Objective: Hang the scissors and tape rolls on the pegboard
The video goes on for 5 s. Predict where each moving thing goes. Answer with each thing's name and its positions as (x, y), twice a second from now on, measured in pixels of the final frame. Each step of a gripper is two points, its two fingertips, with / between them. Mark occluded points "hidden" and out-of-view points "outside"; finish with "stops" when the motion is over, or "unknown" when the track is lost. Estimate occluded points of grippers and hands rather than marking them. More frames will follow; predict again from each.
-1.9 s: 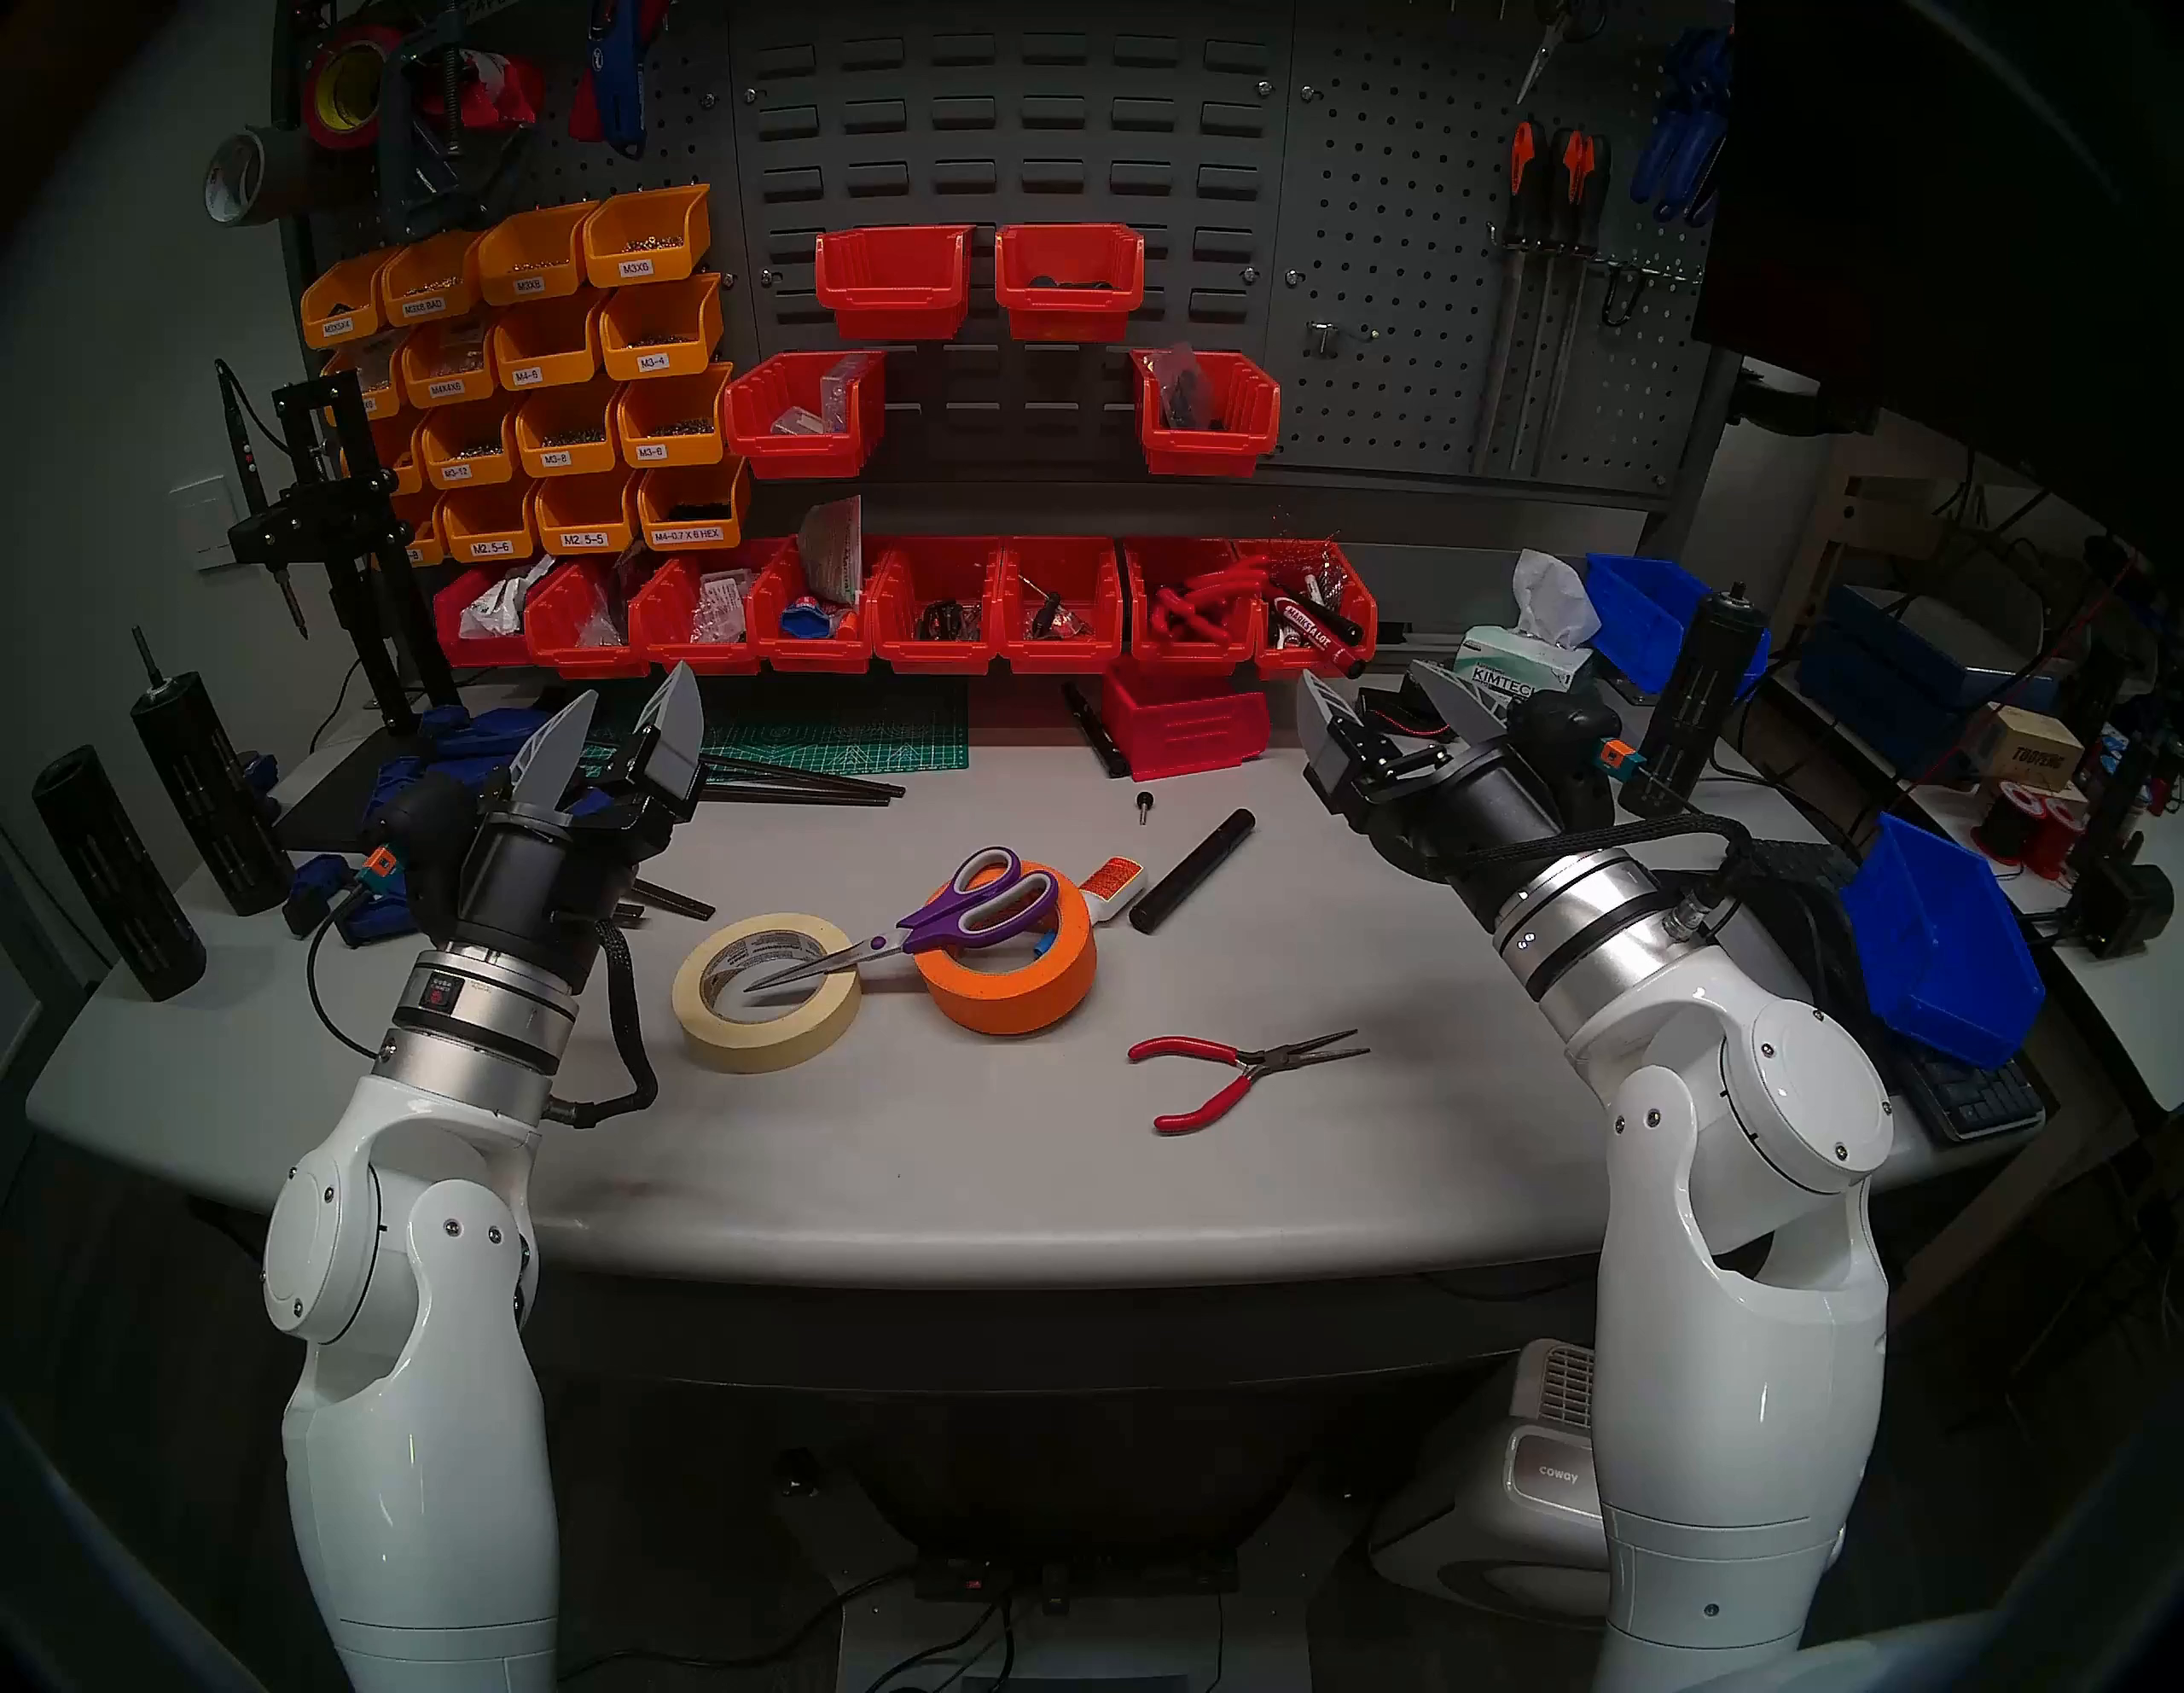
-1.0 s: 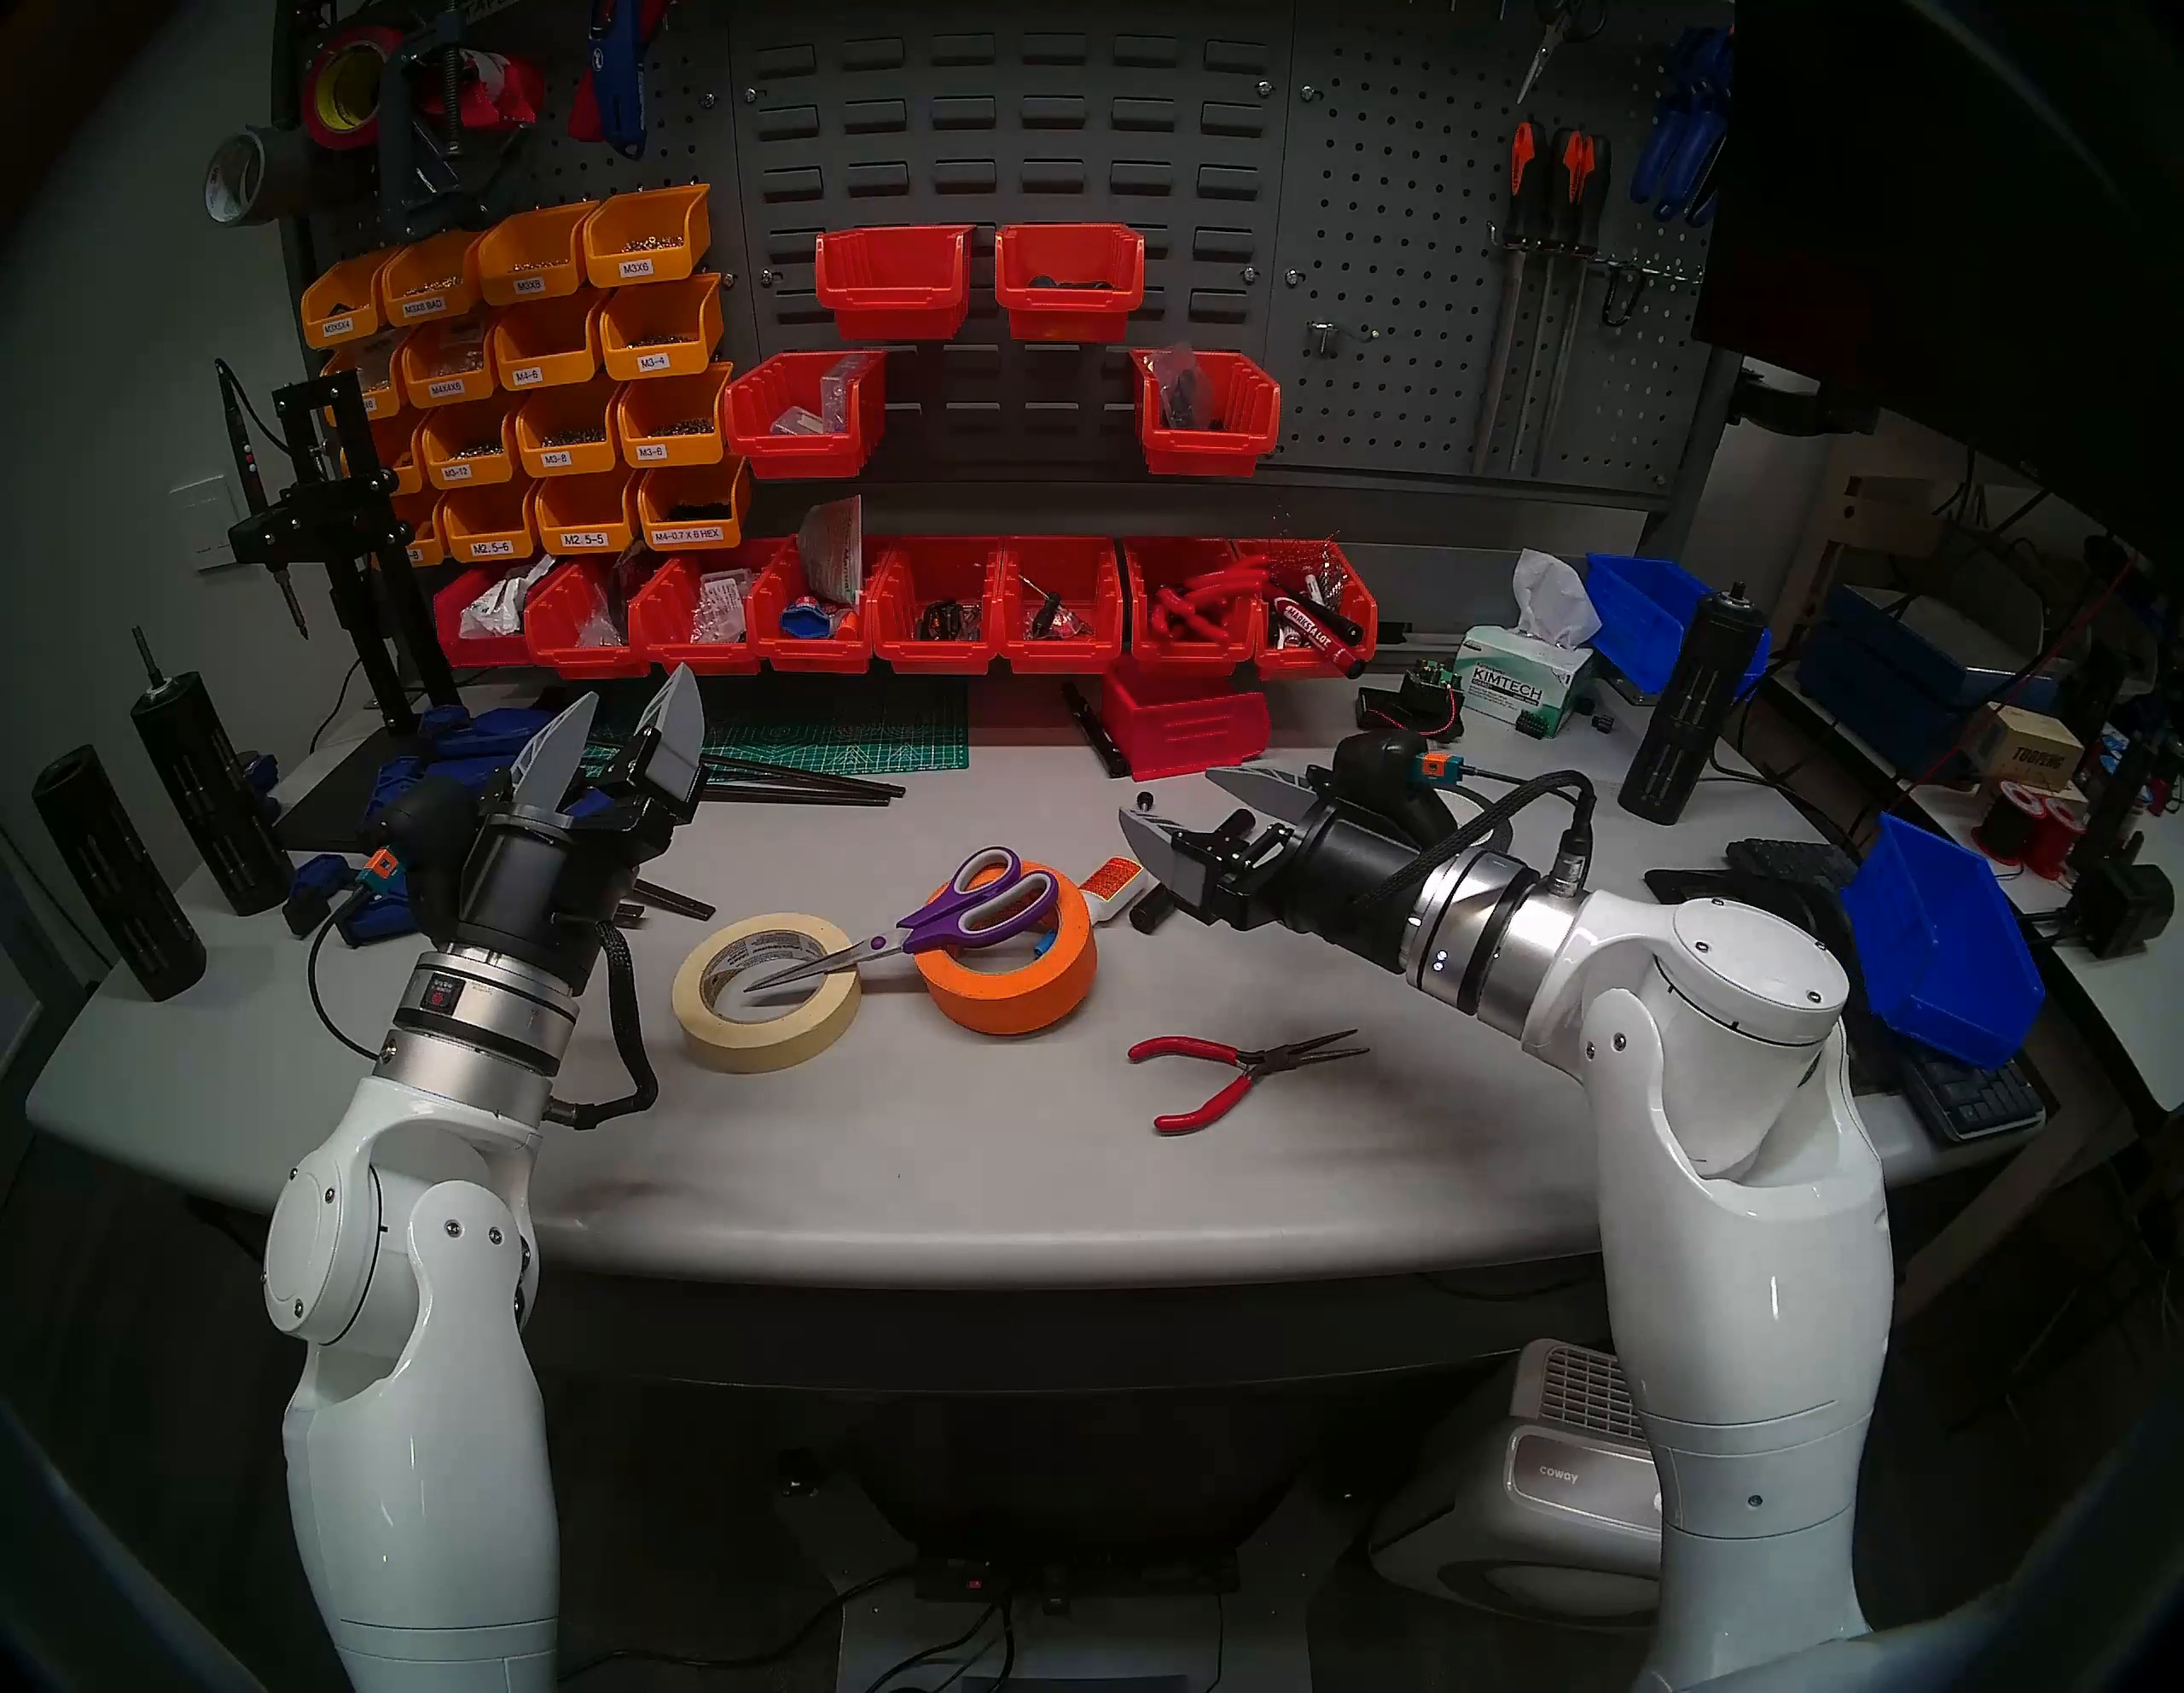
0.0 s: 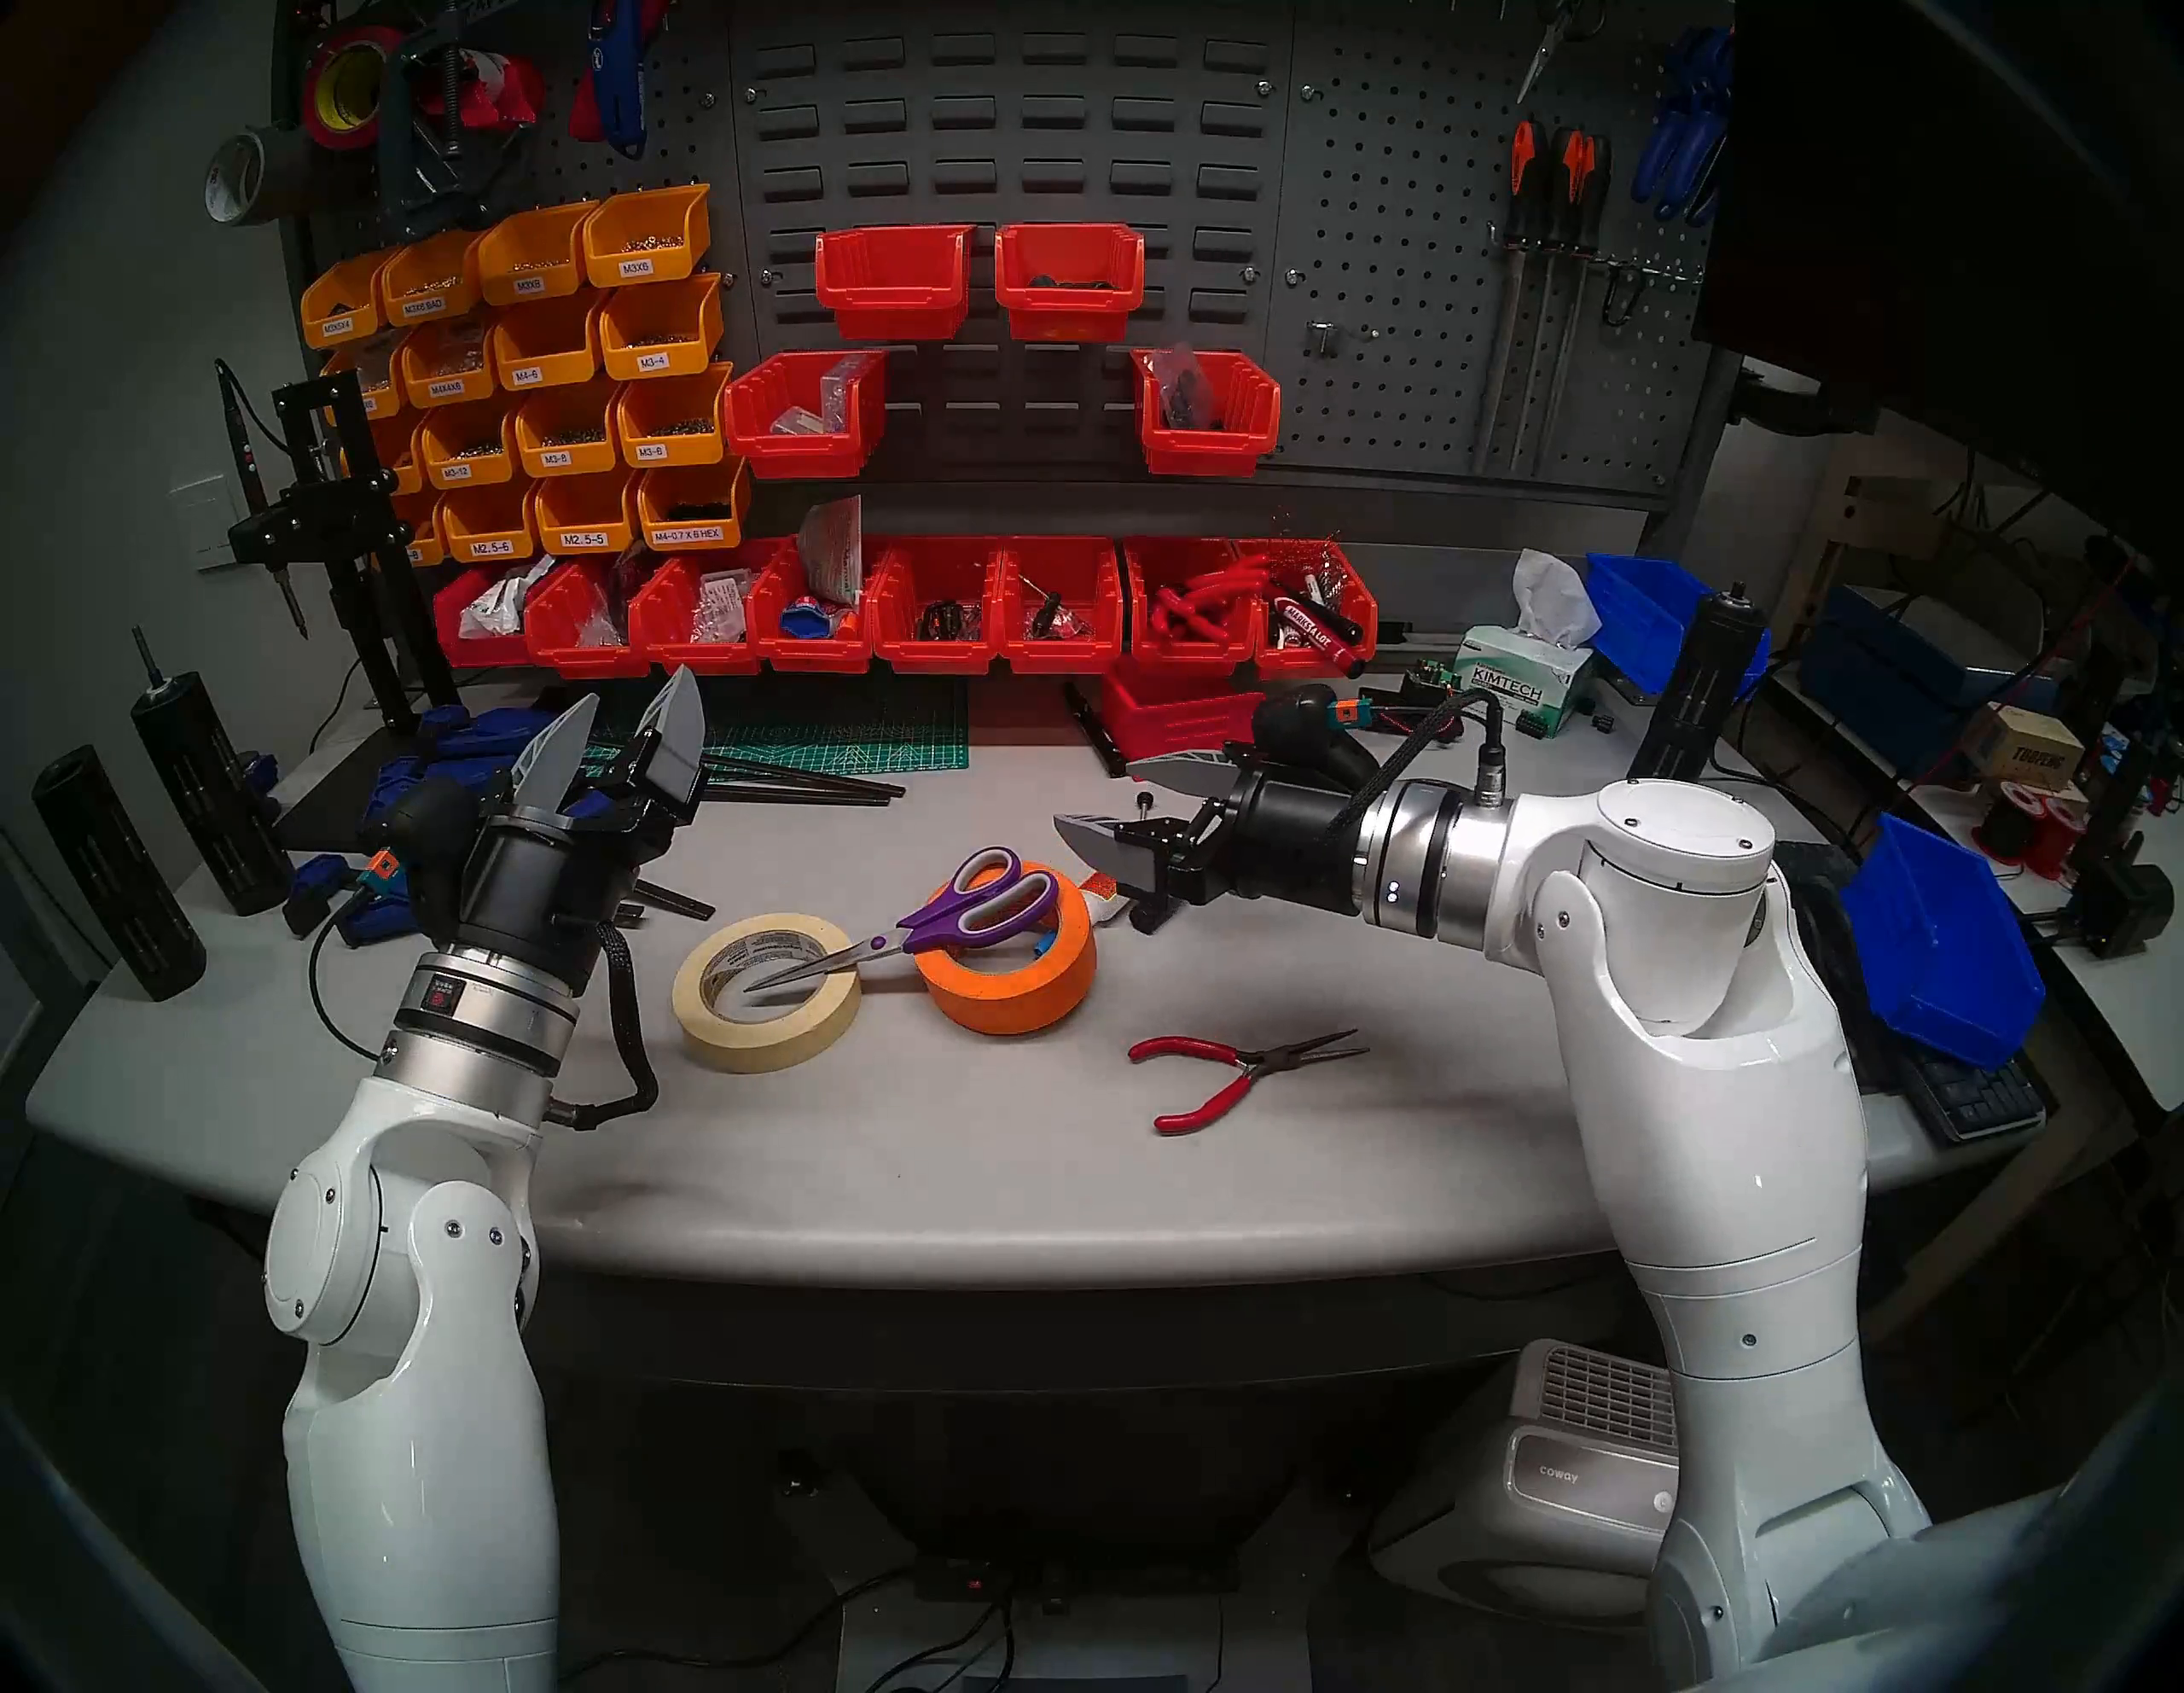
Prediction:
purple-handled scissors: (928, 925) (928, 925) (928, 925) (928, 925) (928, 925) (928, 925) (928, 925) (928, 921) (925, 887) (920, 795) (945, 693)
robot's left gripper: (566, 753)/(656, 730) (595, 760)/(684, 745) (664, 798)/(758, 839) (749, 874)/(818, 953) (819, 897)/(864, 999) (815, 880)/(858, 975) (813, 911)/(836, 976) (825, 924)/(850, 992) (846, 928)/(849, 934) (831, 856)/(834, 861) (868, 787)/(873, 791)
robot's right gripper: (1182, 792)/(1119, 844) (1279, 708)/(1209, 749) (1295, 706)/(1227, 746) (1313, 692)/(1246, 733) (1332, 695)/(1264, 734) (1348, 697)/(1280, 736) (1351, 695)/(1283, 733) (1357, 685)/(1288, 723) (1367, 682)/(1296, 719) (1344, 688)/(1274, 724) (1259, 695)/(1195, 720)

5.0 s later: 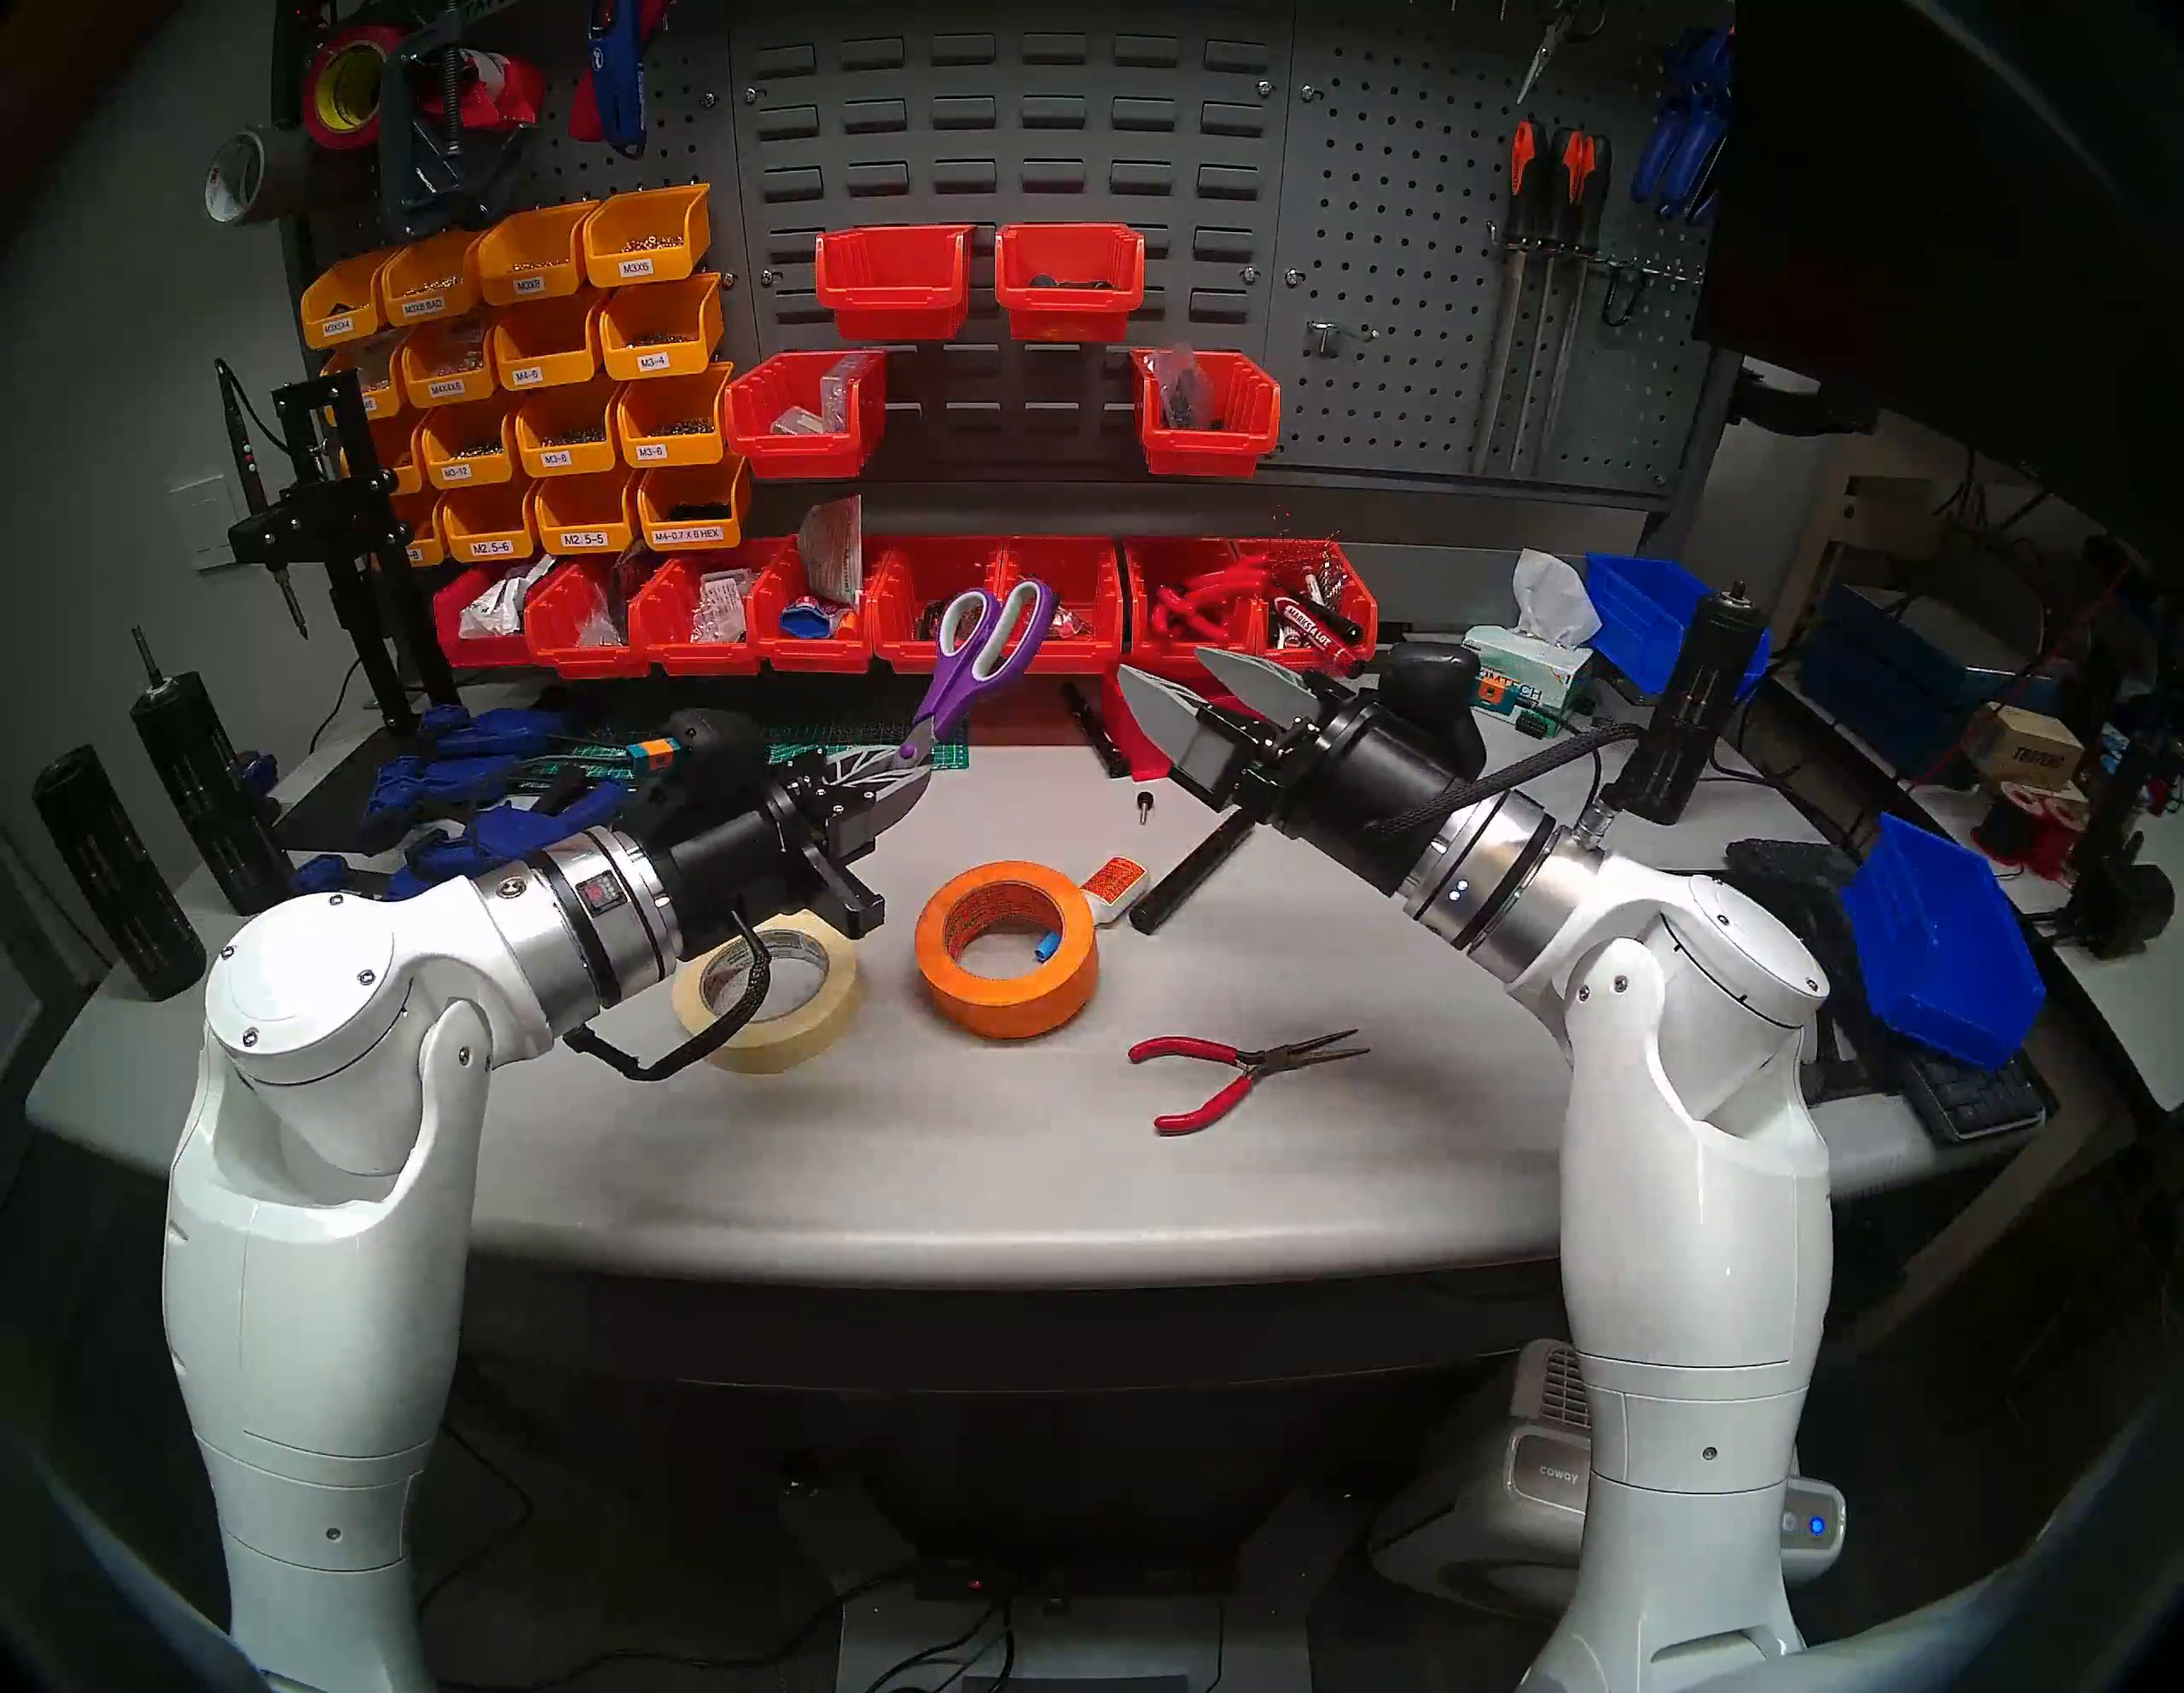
purple-handled scissors: (945, 693) (969, 642) (969, 649) (976, 632) (996, 627) (1024, 631) (1052, 634) (1208, 572) (1382, 472) (1450, 432) (1480, 410)
robot's left gripper: (868, 787)/(873, 791) (905, 736)/(911, 740) (912, 750)/(918, 753) (924, 728)/(929, 731) (930, 753)/(935, 757) (929, 763)/(935, 766) (922, 756)/(941, 767) (745, 707)/(863, 740) (585, 733)/(694, 717) (536, 803)/(639, 770) (563, 805)/(665, 772)
robot's right gripper: (1259, 695)/(1195, 720) (1176, 694)/(1118, 706) (1134, 670)/(1084, 667) (1129, 691)/(1078, 684) (1090, 688)/(1037, 682) (1047, 672)/(1020, 670) (1064, 665)/(1061, 665) (1204, 602)/(1203, 602) (1422, 493)/(1421, 492) (1513, 441)/(1513, 439) (1518, 426)/(1518, 425)

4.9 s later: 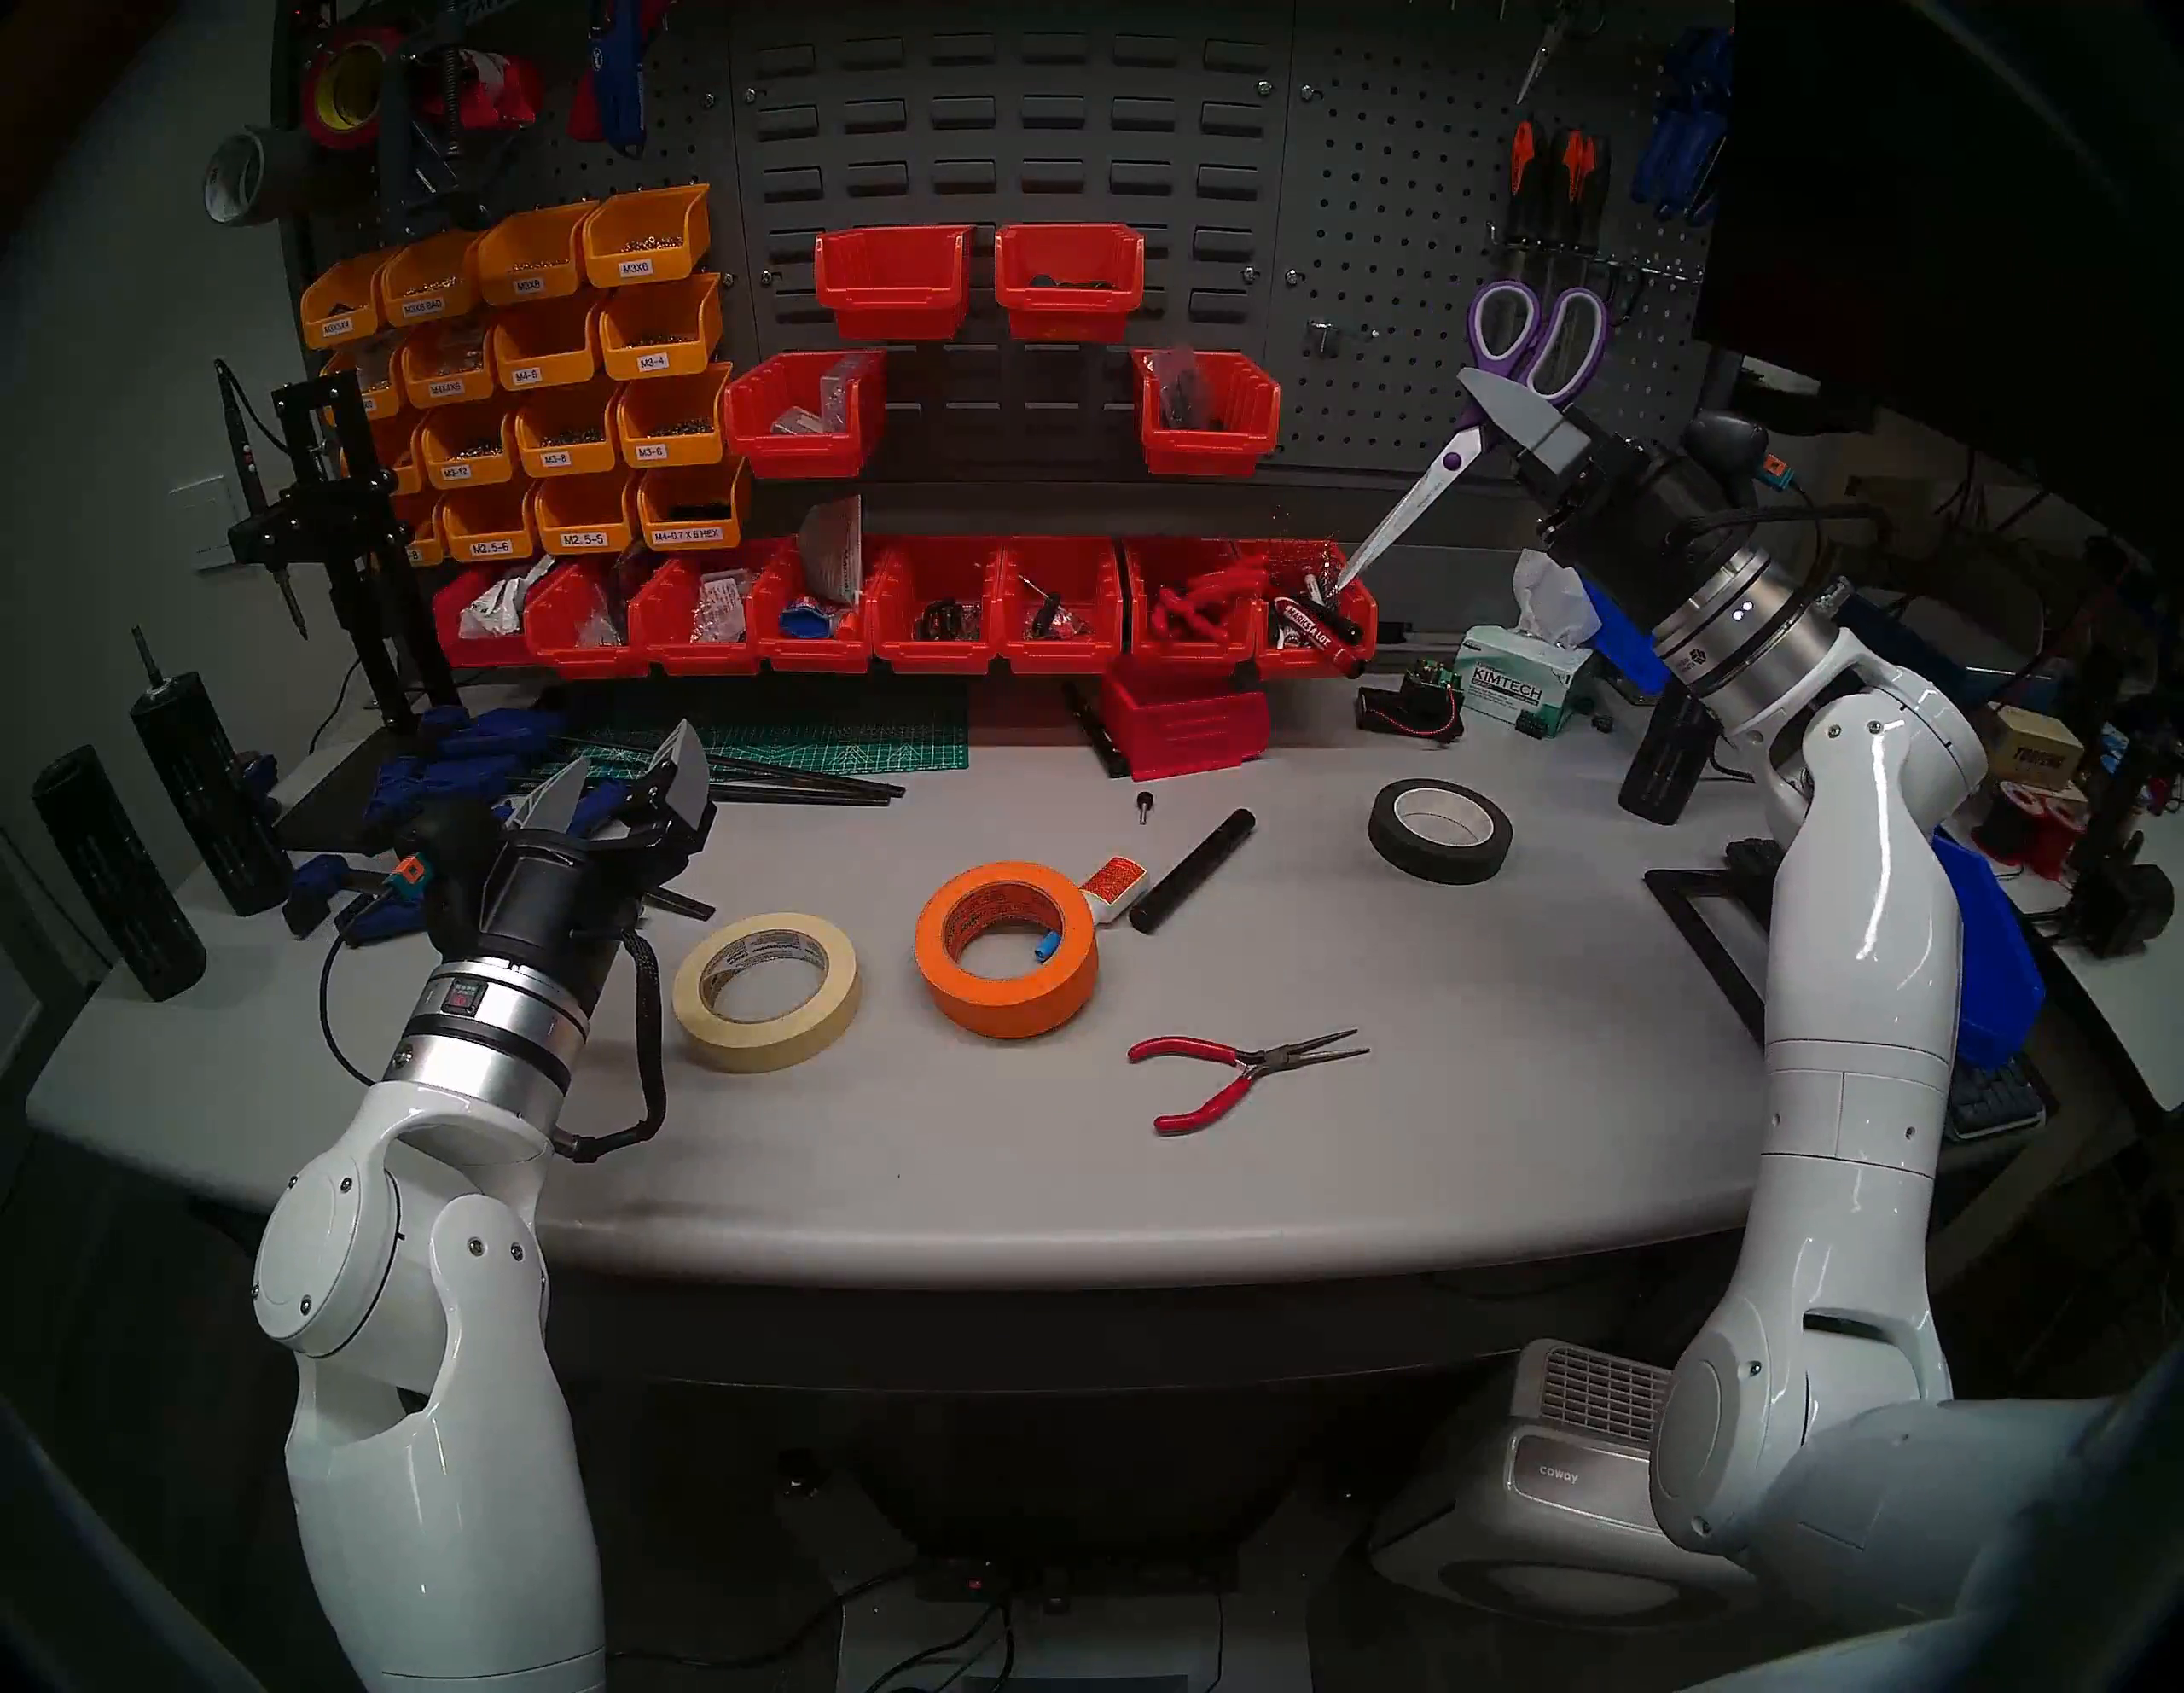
purple-handled scissors: (1484, 413) (1461, 400) (1437, 387) (1413, 381) (1391, 382) (1378, 379) (1366, 382) (1375, 375) (1384, 381) (1376, 389) (1364, 398)
robot's left gripper: (558, 806)/(660, 773) (570, 802)/(672, 768) (543, 800)/(646, 765) (530, 794)/(632, 758) (543, 783)/(646, 747) (519, 783)/(622, 745) (505, 780)/(609, 742) stops
robot's right gripper: (1526, 430)/(1526, 429) (1483, 419)/(1483, 417) (1468, 391)/(1468, 389) (1442, 390)/(1442, 387) (1424, 387)/(1425, 385) (1407, 387)/(1407, 384) (1398, 381)/(1399, 379) (1403, 381)/(1404, 379) (1415, 385)/(1416, 383) (1409, 393)/(1410, 391) (1393, 404)/(1393, 401)

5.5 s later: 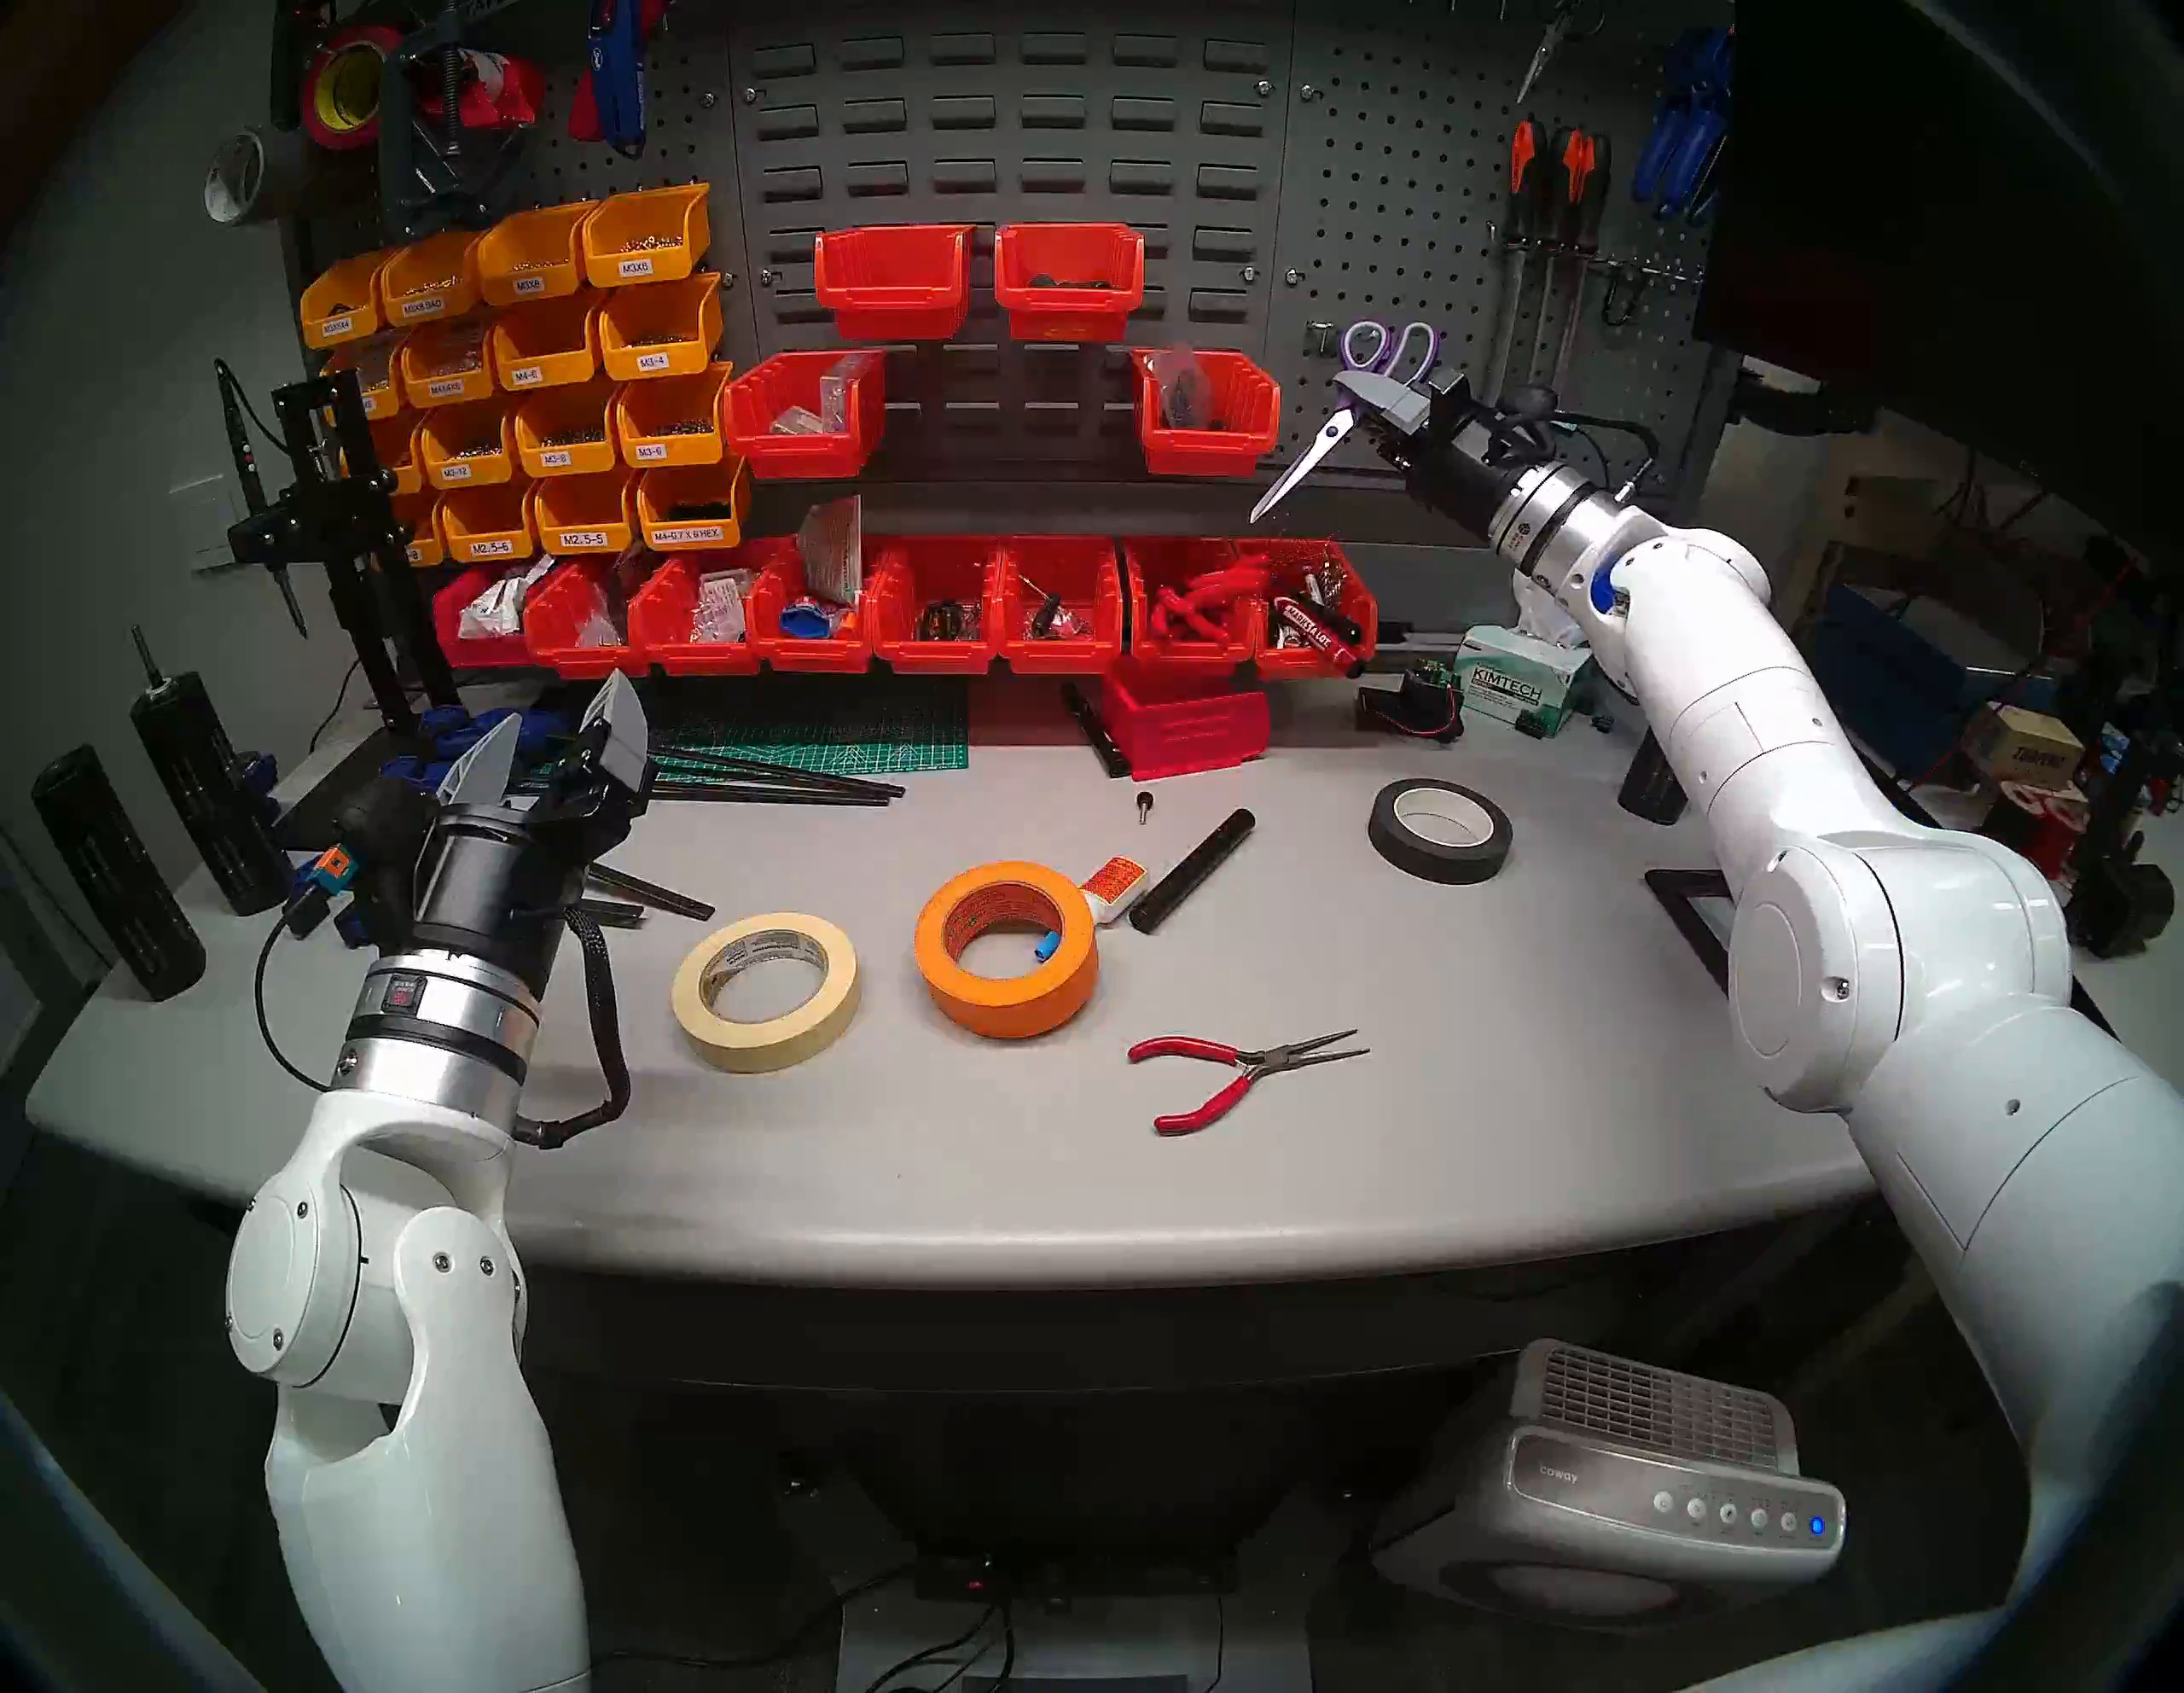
robot's left gripper: (493, 771)/(597, 730) (486, 769)/(590, 728) (486, 768)/(590, 726) (498, 758)/(602, 717) (512, 755)/(617, 713) (520, 751)/(624, 710) (527, 757)/(630, 717) (557, 759)/(659, 720) (573, 771)/(674, 735) (560, 780)/(660, 743) (539, 786)/(640, 749)
robot's right gripper: (1383, 407)/(1383, 405) (1366, 424)/(1364, 416) (1377, 457)/(1365, 407) (1391, 464)/(1359, 421) (1420, 451)/(1368, 445) (1447, 456)/(1390, 465) (1408, 483)/(1361, 508) (1389, 534)/(1355, 575) (1283, 625)/(1269, 682) (1220, 682)/(1213, 746) (1194, 742)/(1163, 799)

